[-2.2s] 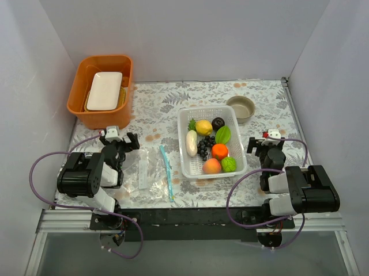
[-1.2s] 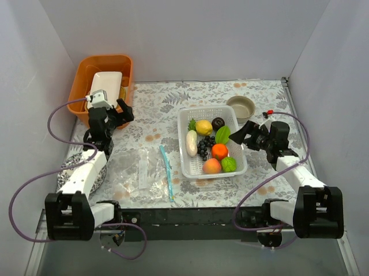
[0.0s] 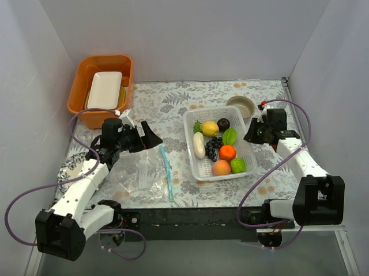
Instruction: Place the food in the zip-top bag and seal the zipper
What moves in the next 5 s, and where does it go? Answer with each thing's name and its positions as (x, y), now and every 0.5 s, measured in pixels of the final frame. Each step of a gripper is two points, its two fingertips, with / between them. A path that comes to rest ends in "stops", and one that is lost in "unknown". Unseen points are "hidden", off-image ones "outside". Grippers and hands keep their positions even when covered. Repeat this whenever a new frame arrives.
clear zip-top bag with blue zipper: (142, 175) (142, 175) (143, 175) (145, 174) (146, 174) (146, 174) (145, 174) (148, 170) (156, 159) (158, 155) (157, 152)
robot's left gripper: (147, 144)/(162, 140) (161, 155)/(179, 152) (155, 166)/(175, 162) (161, 164)/(167, 163) (164, 165)/(165, 164) (161, 165)/(169, 164) (165, 167)/(166, 167) (168, 159)/(169, 158) (175, 147)/(176, 147) (175, 146)/(175, 146) (167, 145)/(179, 143)
robot's right gripper: (245, 138)/(248, 138) (244, 129)/(256, 131) (247, 119)/(259, 121) (245, 121)/(257, 123) (241, 123)/(252, 124) (237, 125)/(247, 126) (227, 129)/(237, 129) (210, 134)/(219, 134) (193, 139)/(199, 138) (183, 149)/(189, 148) (181, 145)/(181, 145)

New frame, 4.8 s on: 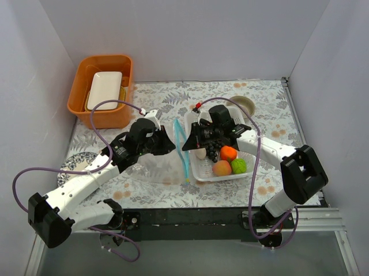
clear zip-top bag with blue zipper: (158, 155) (157, 148) (159, 142) (160, 141) (159, 141) (158, 141) (154, 142) (151, 145) (148, 148) stops
robot's left gripper: (174, 146)/(175, 146) (168, 141)/(182, 138) (161, 144)/(175, 140) (163, 143)/(177, 140) (161, 143)/(174, 141) (163, 138)/(165, 138) (159, 133)/(160, 133) (151, 138)/(153, 137) (154, 142)/(155, 142) (155, 141)/(156, 141) (155, 139)/(156, 138)
robot's right gripper: (183, 148)/(183, 148) (178, 144)/(178, 144) (179, 141)/(179, 141) (178, 139)/(178, 139) (178, 138)/(178, 138) (178, 140)/(178, 140) (177, 140)/(177, 140) (180, 142)/(180, 142) (183, 132)/(193, 131) (208, 137)/(220, 138) (203, 142)/(213, 142)

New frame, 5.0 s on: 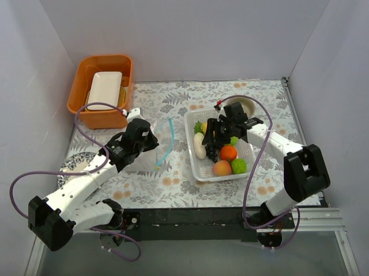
clear zip-top bag with blue zipper: (148, 147) (152, 148) (152, 149) (153, 150) (154, 151) (155, 151) (155, 154) (157, 153) (157, 153) (157, 153) (157, 159)
dark grape bunch: (214, 148) (214, 148) (214, 149) (214, 149) (215, 149) (215, 150) (215, 149) (216, 148) (214, 140) (192, 140) (183, 149)
robot's left gripper: (155, 139)/(156, 139) (161, 139)/(162, 139) (162, 140)/(163, 139) (163, 141)/(164, 141) (165, 142)/(166, 142) (167, 142)/(167, 142) (164, 152)/(164, 152) (169, 146)/(170, 146) (168, 146)/(169, 146) (170, 147)/(171, 147) (172, 143)/(172, 143)
robot's right gripper: (202, 143)/(212, 143) (198, 144)/(207, 143) (201, 142)/(210, 142) (209, 142)/(222, 143) (207, 150)/(220, 151) (207, 151)/(218, 152) (208, 146)/(219, 147) (213, 147)/(213, 147) (212, 137)/(212, 137) (192, 136)/(192, 136) (175, 148)/(175, 148)

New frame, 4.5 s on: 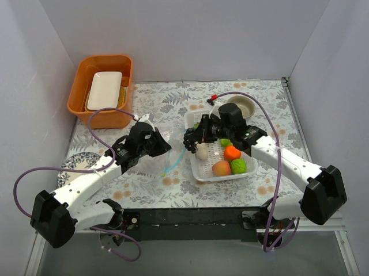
clear zip-top bag with blue zipper: (157, 153) (157, 159) (158, 165) (156, 167) (151, 161) (146, 159) (144, 159) (144, 159) (144, 158) (144, 157) (145, 152)
dark grape bunch: (191, 140) (183, 149) (175, 158) (167, 164) (160, 161) (154, 159) (152, 159) (152, 159) (151, 159) (151, 158) (152, 153)
robot's left gripper: (170, 147)/(171, 146) (172, 143)/(173, 143) (172, 145)/(172, 145) (170, 146)/(171, 146) (157, 142)/(158, 142) (145, 141)/(146, 141) (145, 143)/(146, 143) (145, 144)/(146, 143) (147, 143)/(148, 142) stops
robot's right gripper: (189, 138)/(189, 138) (175, 148)/(175, 148) (170, 143)/(173, 143) (171, 143)/(178, 142) (179, 152)/(186, 150) (169, 154)/(177, 153) (167, 156)/(176, 155) (168, 158)/(173, 157) (170, 160)/(170, 160) (170, 159)/(170, 159) (168, 148)/(168, 148)

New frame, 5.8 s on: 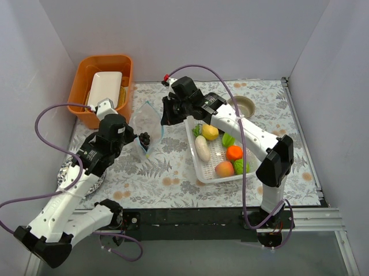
clear zip-top bag with blue zipper: (145, 131) (148, 142) (150, 153) stops
dark grape bunch: (144, 141) (140, 153) (136, 165) stops
green star fruit: (228, 139) (228, 139) (228, 139) (228, 139) (226, 137) (225, 136) (225, 135) (223, 133) (221, 133) (204, 137) (176, 138)
dark purple round fruit: (223, 126) hidden hidden (222, 126) (220, 126) (216, 126) (215, 126) (215, 126) (215, 126) hidden hidden
robot's left gripper: (130, 128)/(131, 128) (140, 128)/(141, 128) (152, 137)/(153, 137) (156, 137)/(157, 137) (157, 138)/(158, 138) (158, 138)/(159, 138) (158, 138)/(159, 138) (158, 139)/(159, 138) (159, 138)/(160, 138) stops
robot's right gripper: (162, 123)/(162, 123) (172, 132)/(182, 130) (215, 134)/(232, 135) (219, 141)/(236, 143) (219, 139)/(233, 140) (218, 139)/(232, 140) (218, 141)/(229, 141) (218, 138)/(229, 139) (215, 139)/(226, 140) (200, 146)/(210, 146) (171, 147)/(180, 145)

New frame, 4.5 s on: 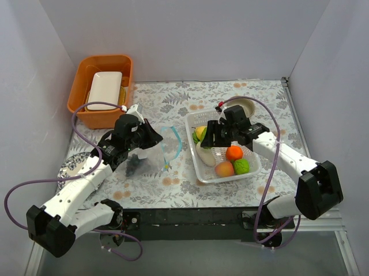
green star fruit: (206, 137) (178, 137) (160, 149) (151, 153) (149, 151) stops
white radish with green leaves: (204, 151) (204, 151) (204, 151) (204, 151) (204, 150) (204, 150) (201, 144) (198, 139) (195, 140) (195, 146) (193, 155)
robot's right gripper: (201, 145)/(211, 145) (173, 147)/(181, 144) (160, 155)/(171, 151) (190, 133)/(206, 131) (201, 154)/(216, 152) (204, 159)/(211, 158) (201, 154)/(209, 153) (200, 151)/(207, 150) (193, 152)/(200, 150) (200, 152)/(207, 149) (196, 166)/(202, 162)

